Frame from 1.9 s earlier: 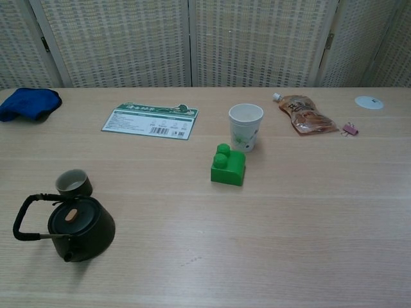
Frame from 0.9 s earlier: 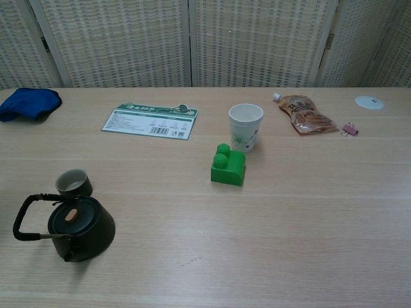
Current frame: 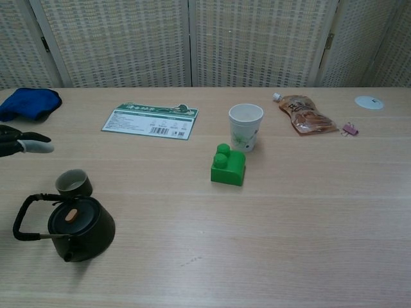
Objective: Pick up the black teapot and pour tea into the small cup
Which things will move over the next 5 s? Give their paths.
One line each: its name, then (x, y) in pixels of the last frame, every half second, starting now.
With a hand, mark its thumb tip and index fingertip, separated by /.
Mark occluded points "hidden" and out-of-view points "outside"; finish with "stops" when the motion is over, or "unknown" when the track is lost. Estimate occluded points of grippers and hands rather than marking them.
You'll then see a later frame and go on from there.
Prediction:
black teapot: (74, 228) (77, 227) (85, 227) (99, 225) (112, 219) (125, 209) (134, 200) stops
five-fingered robot hand: (0, 209)/(53, 149) (12, 218)/(75, 158) (28, 225)/(93, 164) (48, 232)/(110, 170) (70, 232)/(126, 169) (88, 220)/(137, 158) (96, 205)/(141, 148) (77, 214)/(124, 161) (75, 228)/(116, 191) (80, 232)/(115, 201) (85, 233)/(114, 206)

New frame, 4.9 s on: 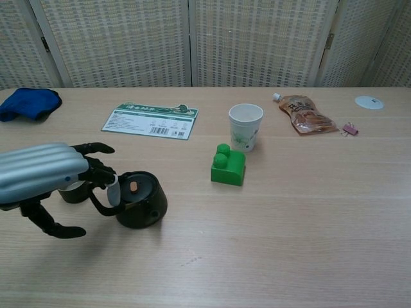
black teapot: (134, 200) (134, 200) (134, 200) (134, 200) (132, 203) (128, 209) (124, 215) (107, 227) (101, 209) (84, 175) (74, 156)
five-fingered robot hand: (85, 232)/(115, 205) (85, 234)/(112, 209) (87, 238)/(109, 212) (87, 245)/(109, 218) (88, 253)/(103, 233) (87, 261)/(78, 241) (94, 254)/(71, 224) (101, 241)/(65, 204) (112, 196)/(63, 179) (103, 141)/(49, 137) (90, 117)/(36, 116)

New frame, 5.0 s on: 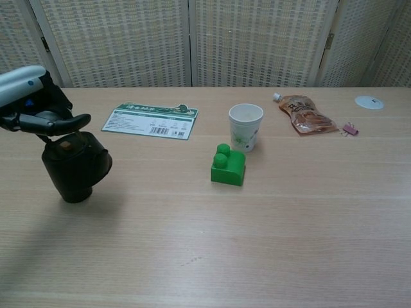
black teapot: (74, 156) (66, 145) (47, 131) (27, 129) (19, 138) (20, 145) (24, 146) (24, 144) (21, 141) (17, 138) (15, 137)
five-fingered robot hand: (90, 117)/(36, 116) (82, 115)/(26, 109) (64, 106)/(10, 97) (48, 112)/(0, 102) (42, 124)/(0, 116) (43, 135)/(0, 129) (49, 141)/(2, 135) (49, 142)/(3, 136) (47, 141)/(2, 135) (44, 139)/(0, 134) (41, 138)/(0, 134)

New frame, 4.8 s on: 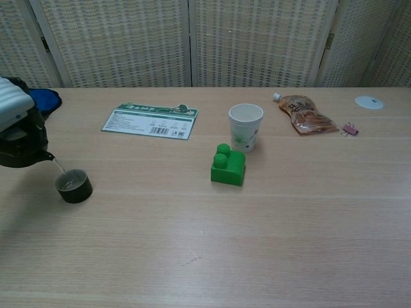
black teapot: (15, 137) (14, 137) (15, 136) (21, 138) (31, 136) (45, 134) (51, 130) (53, 140) (61, 141) (59, 144) (57, 150)
five-fingered robot hand: (42, 138)/(0, 134) (40, 137)/(0, 133) (41, 137)/(0, 133) (46, 135)/(0, 130) (51, 125)/(2, 118) (55, 100)/(3, 101) (60, 77)/(9, 98) (71, 96)/(19, 111) (77, 105)/(28, 115) (79, 114)/(37, 123) (77, 115)/(54, 124)

